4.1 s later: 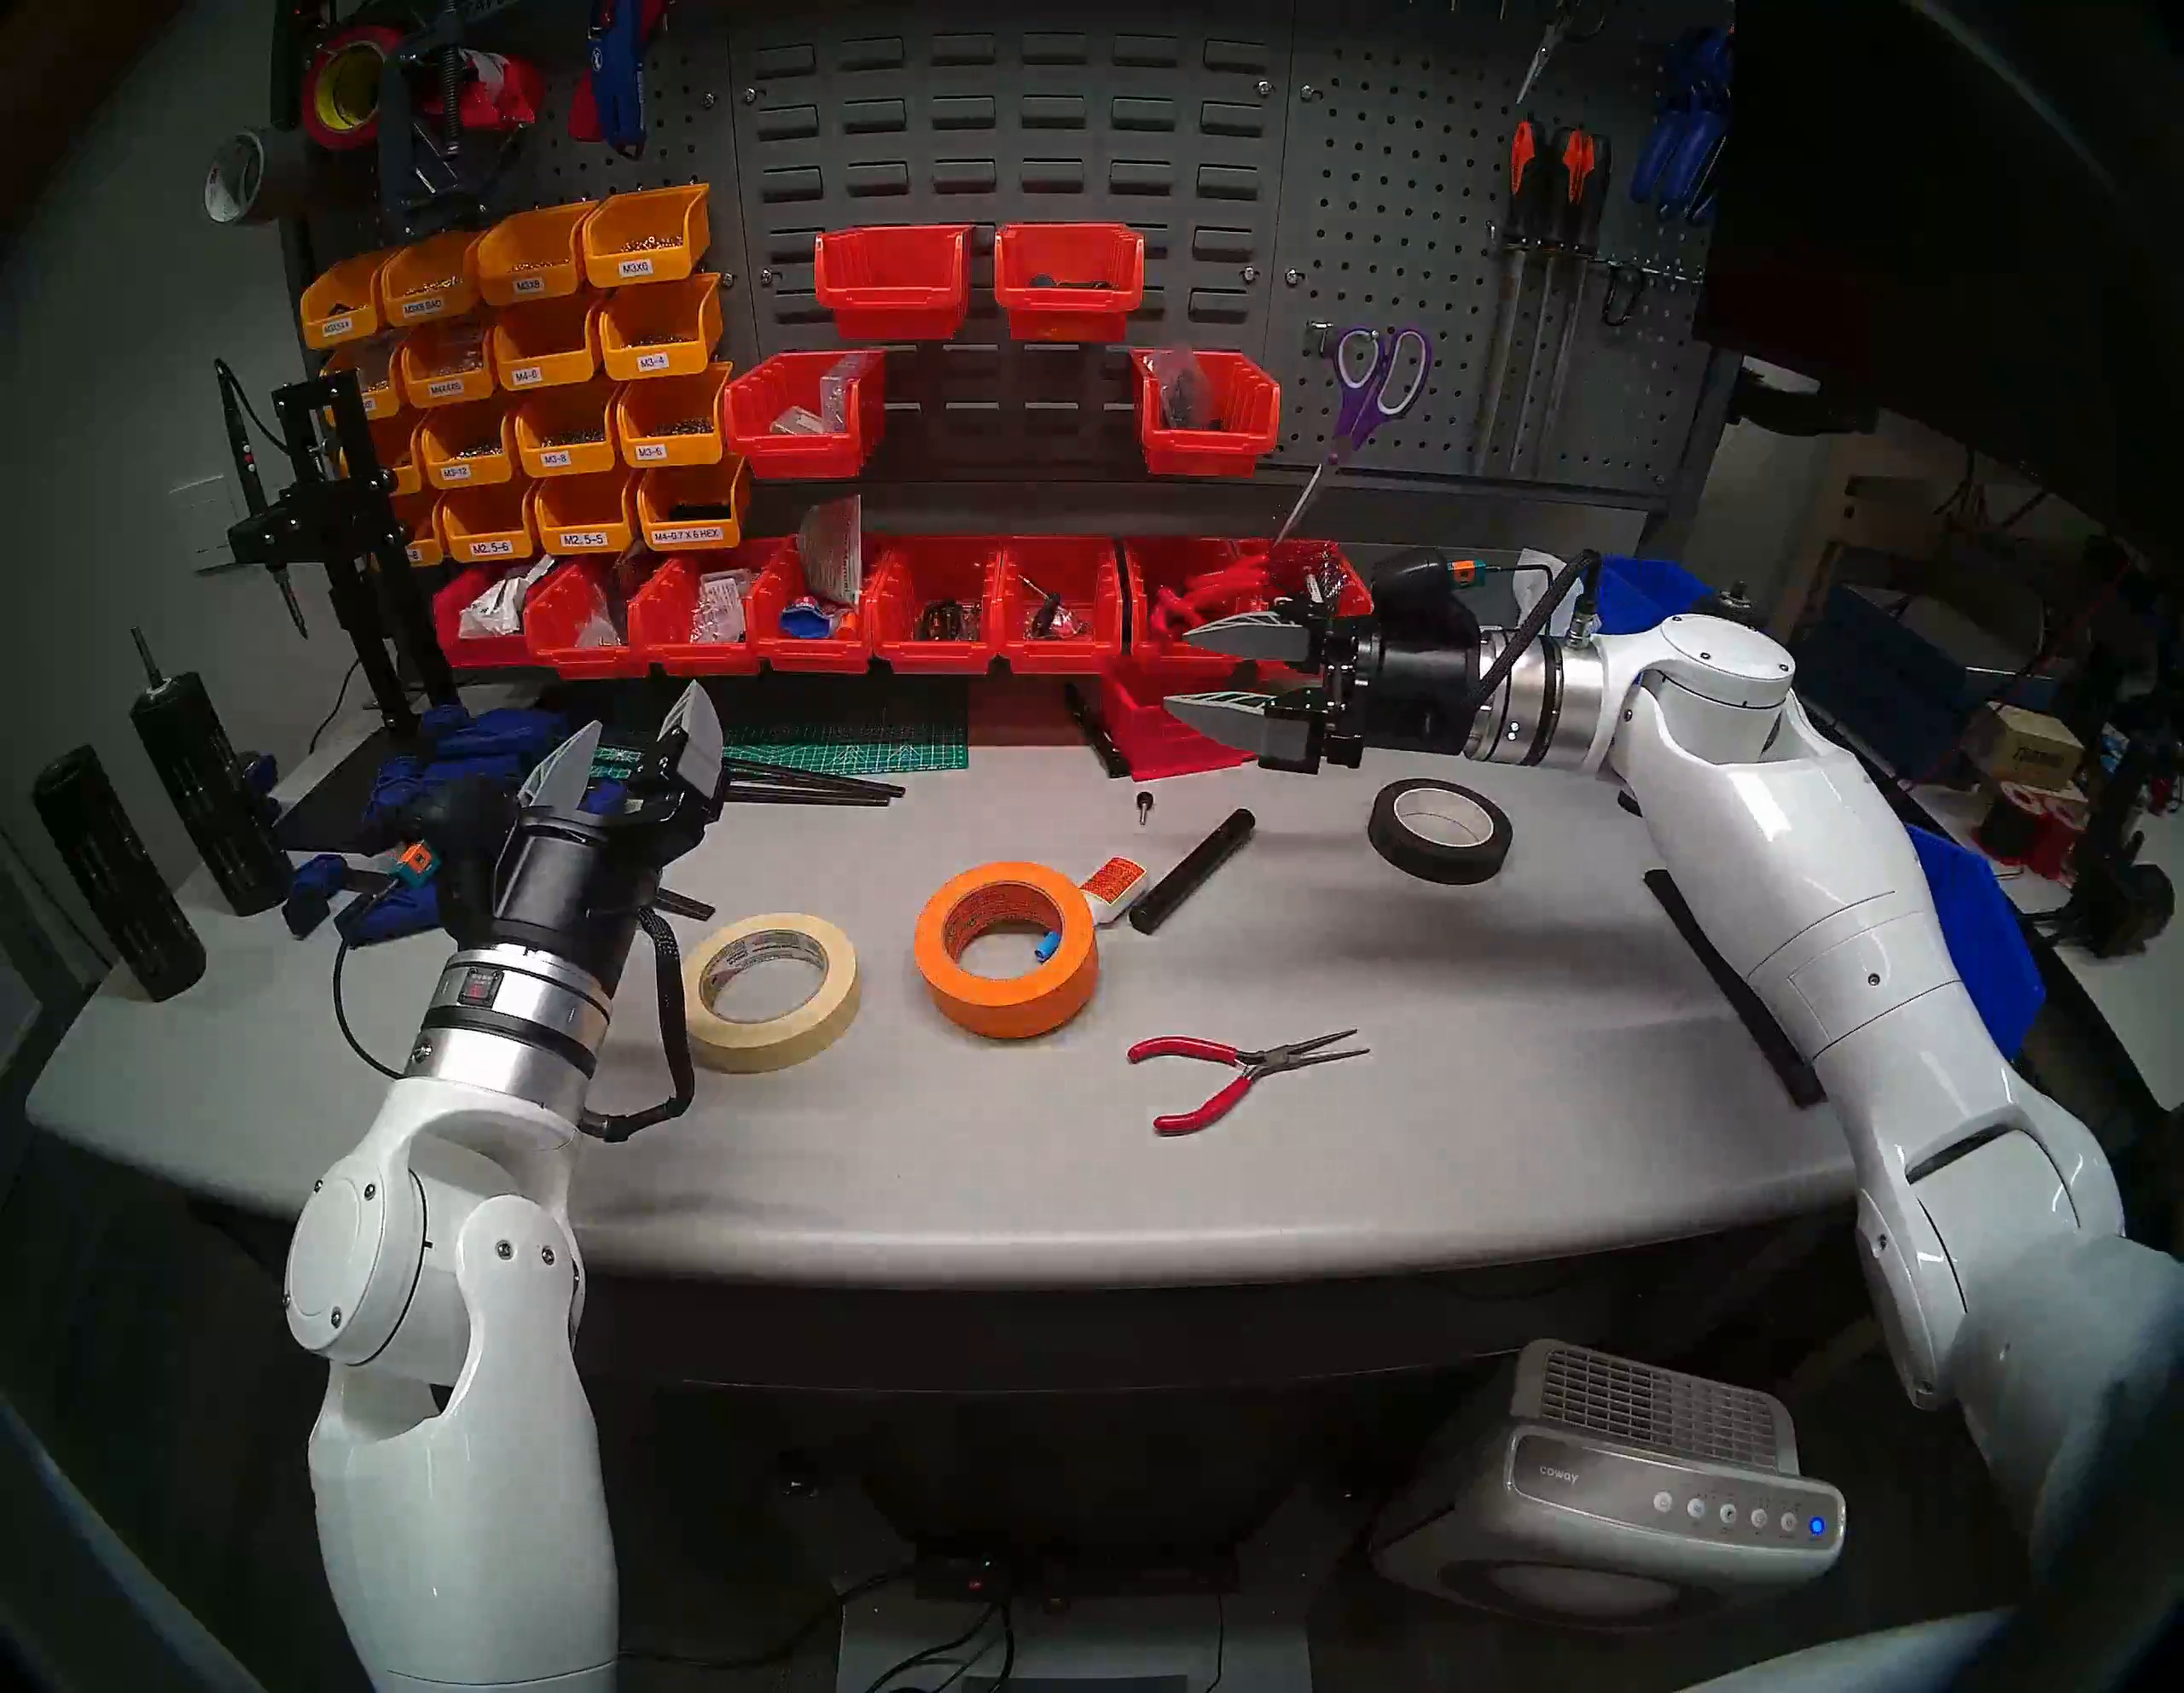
orange tape roll: (1007, 949) (1007, 949) (1007, 949) (1007, 949) (1007, 949) (1007, 949) (1006, 949) (1003, 949) (1008, 920) (1035, 842) (1077, 732)
robot's left gripper: (574, 774)/(675, 738) (556, 781)/(657, 745) (534, 786)/(635, 749) (536, 786)/(636, 748) (568, 791)/(667, 755) (553, 791)/(652, 755) (539, 793)/(638, 756) (528, 794)/(627, 756) (517, 793)/(616, 753) (520, 791)/(618, 752) (545, 782)/(643, 744)
robot's right gripper: (1260, 646)/(1250, 706) (1209, 690)/(1201, 754) (1199, 746)/(1163, 801) (1203, 726)/(1150, 769) (1163, 788)/(1112, 830) (1133, 833)/(1085, 877) (1119, 858)/(1074, 900) (1098, 857)/(1056, 901) (1069, 860)/(1059, 873) (1074, 799)/(1069, 805) (1133, 683)/(1128, 689)

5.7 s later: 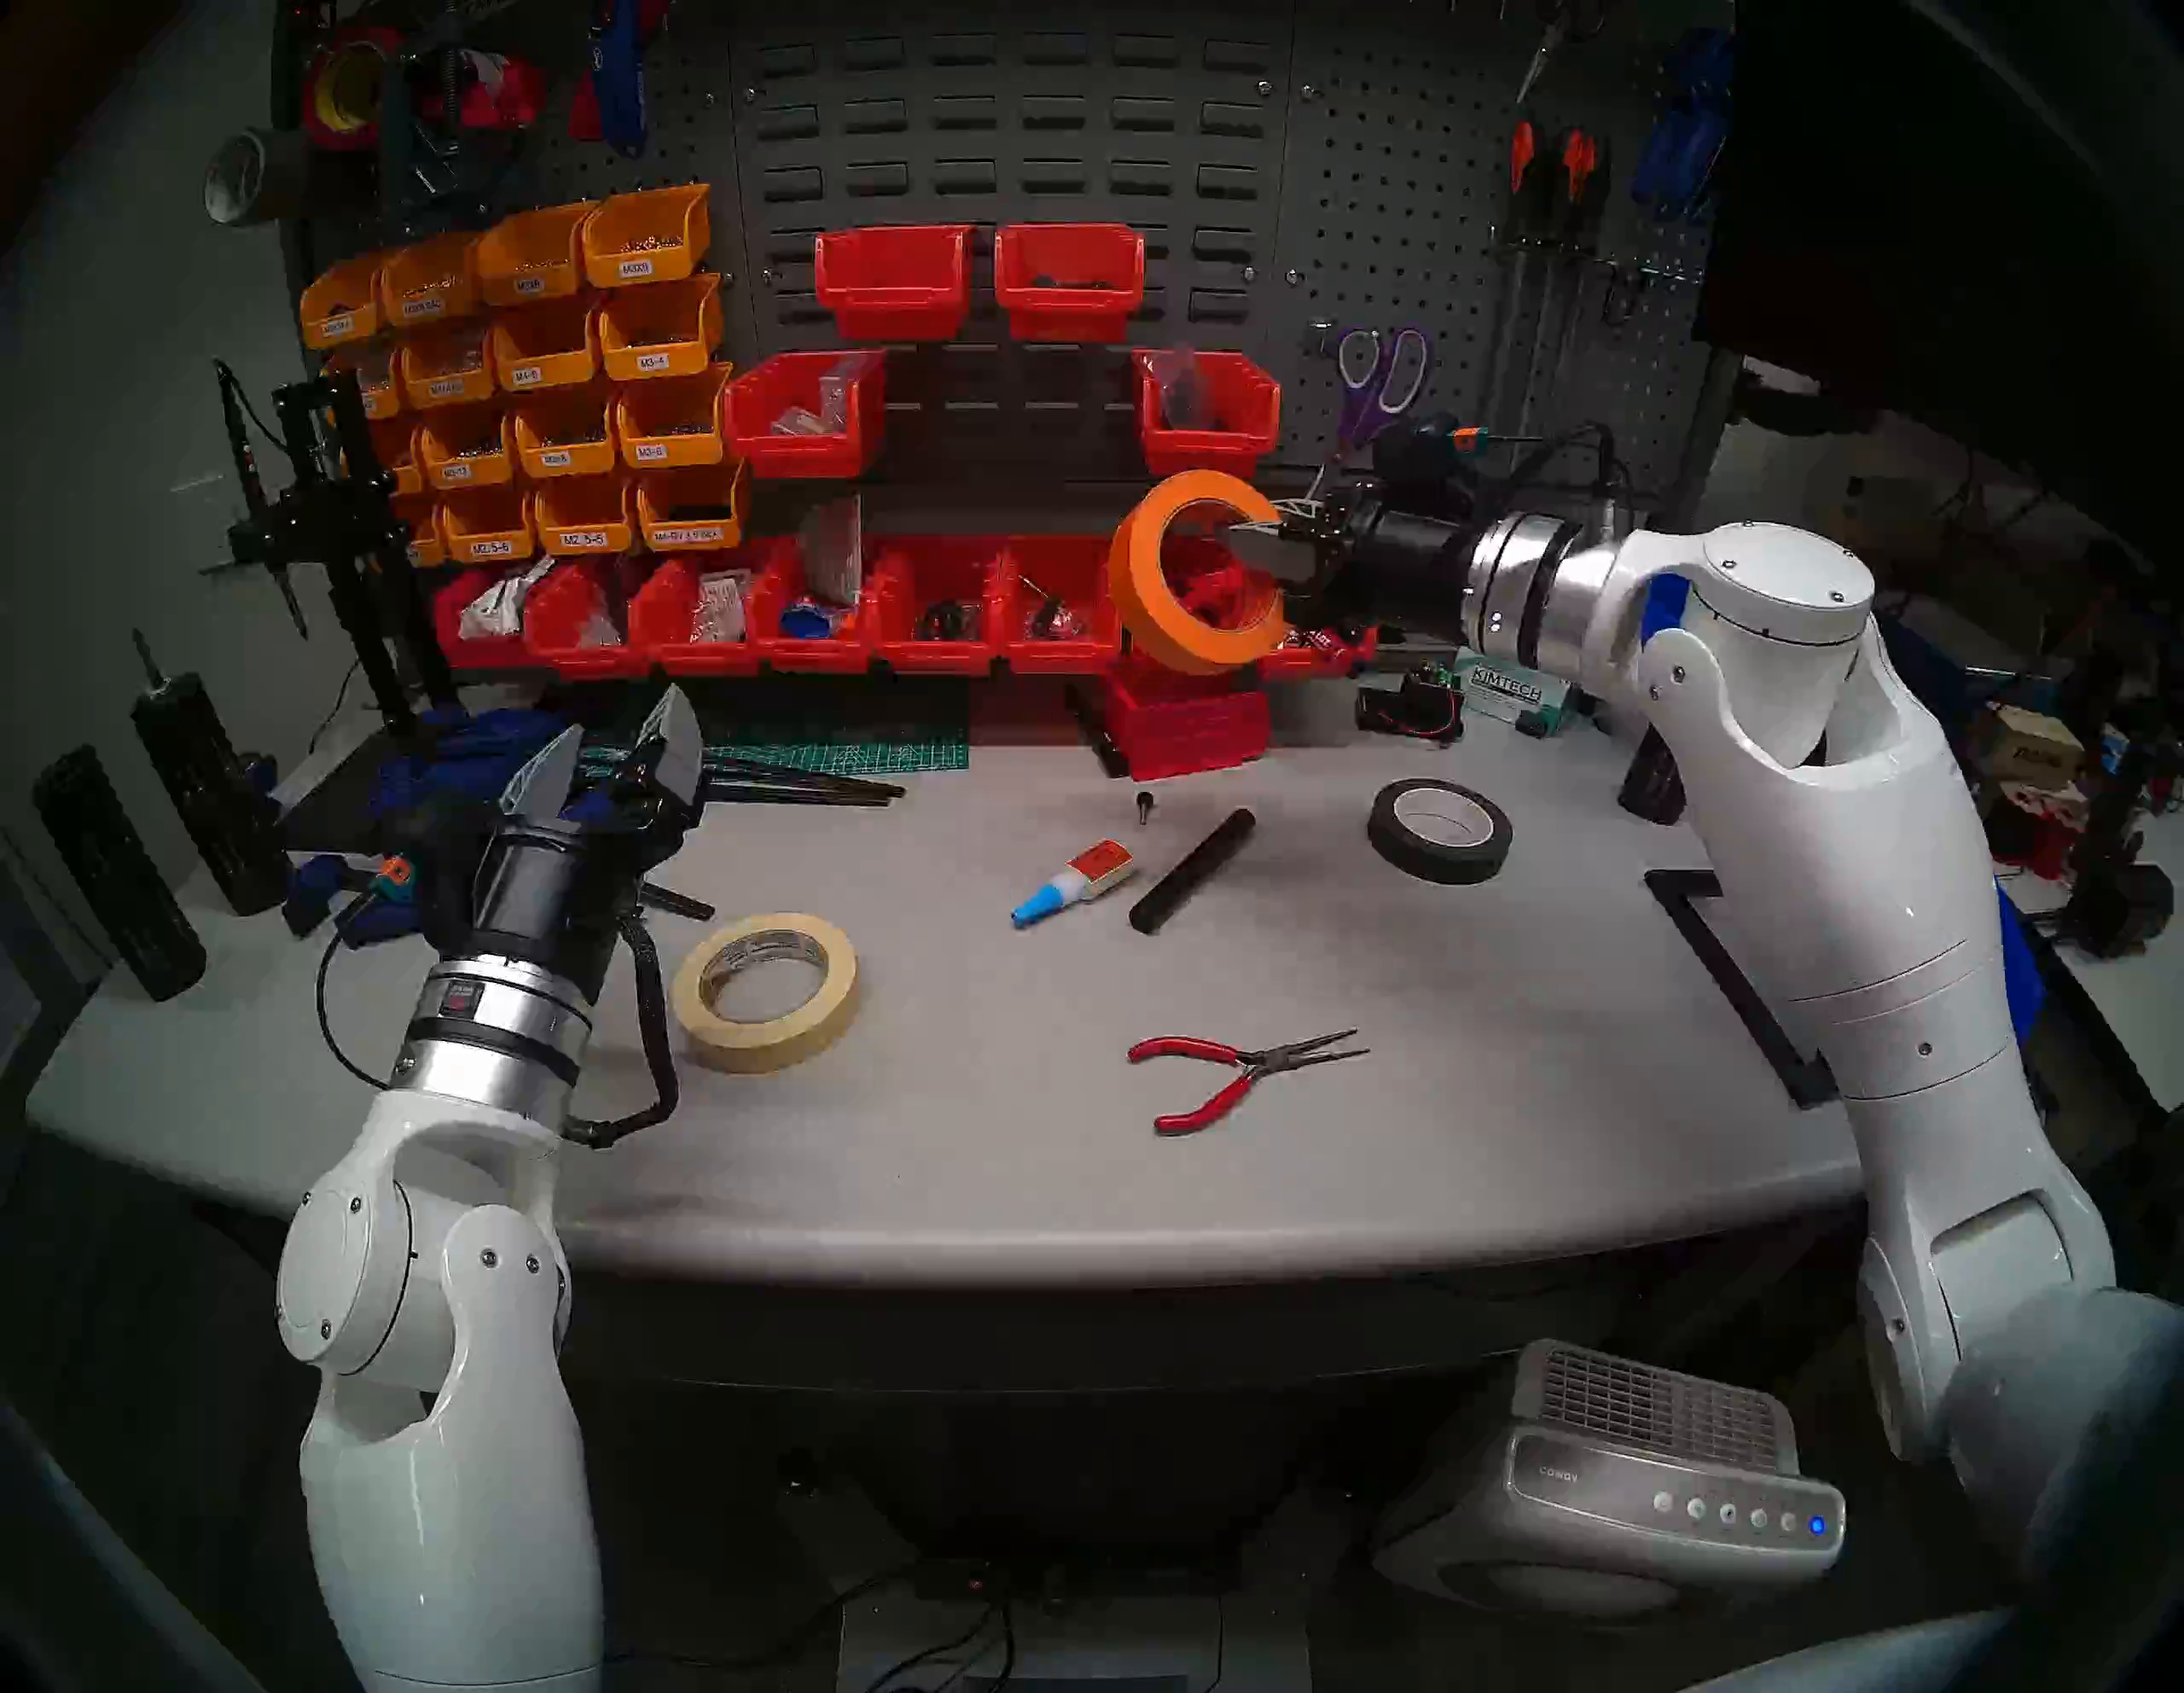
orange tape roll: (1205, 570) (1288, 547) (1366, 526) (1405, 517) (1387, 515) (1409, 458) (1429, 406) (1429, 380) (1416, 368) (1398, 370) (1380, 378)
robot's left gripper: (555, 780)/(654, 743) (554, 783)/(654, 747) (553, 786)/(653, 750) (549, 787)/(649, 752) (538, 790)/(638, 753) (525, 793)/(626, 756) (533, 789)/(633, 753) (534, 790)/(634, 753) (533, 791)/(633, 753) (520, 791)/(621, 753) (508, 793)/(608, 754)
robot's right gripper: (1276, 544)/(1268, 551) (1396, 491)/(1385, 497) (1450, 518)/(1438, 522) (1502, 512)/(1490, 515) (1474, 516)/(1462, 519) (1509, 444)/(1496, 447) (1515, 405)/(1503, 407) (1520, 375)/(1507, 377) (1501, 359)/(1489, 361) (1481, 371)/(1470, 373) (1458, 366)/(1447, 368)

